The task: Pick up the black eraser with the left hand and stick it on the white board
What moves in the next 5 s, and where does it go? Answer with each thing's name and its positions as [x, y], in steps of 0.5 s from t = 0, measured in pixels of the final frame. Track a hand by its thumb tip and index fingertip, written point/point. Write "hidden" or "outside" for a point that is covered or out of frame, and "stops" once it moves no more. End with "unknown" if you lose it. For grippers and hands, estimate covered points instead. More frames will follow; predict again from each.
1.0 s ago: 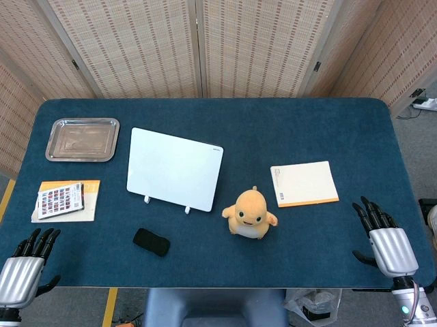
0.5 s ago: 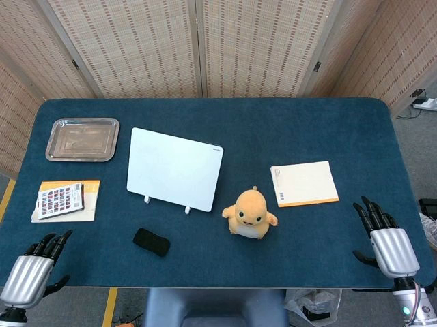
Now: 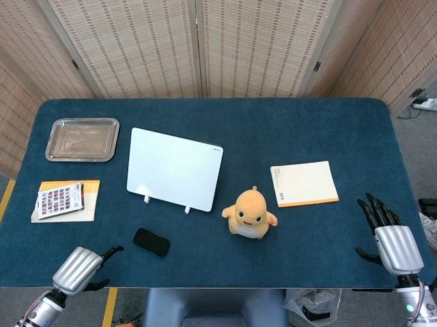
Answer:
black eraser: [152, 242] [152, 242] [152, 242] [152, 242] [152, 242] [133, 218] [139, 192] [157, 176] [169, 168] [175, 162] [178, 160]
left robot hand: [109, 280]/[123, 248] [132, 268]/[143, 236] [146, 260]/[161, 232] [149, 255]/[163, 230] [150, 252]/[161, 229] [134, 228]/[140, 206] [140, 201]/[144, 181] [158, 184]/[163, 165] [170, 177]/[175, 156] [176, 172]/[181, 150] [181, 171]/[189, 144]
right robot hand: [355, 249]/[358, 200] [358, 249]/[361, 200] [358, 248]/[361, 199] [359, 247]/[363, 198] [358, 248]/[362, 199] [357, 249]/[360, 200] [357, 248]/[359, 199] [358, 246]/[360, 197] [362, 245]/[365, 196] [364, 243]/[369, 194] [364, 243]/[369, 193]

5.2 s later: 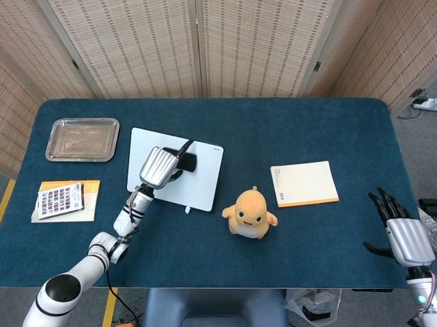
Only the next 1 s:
left robot hand: [182, 171]/[193, 140] [164, 189]/[173, 155] [62, 268]/[59, 222]

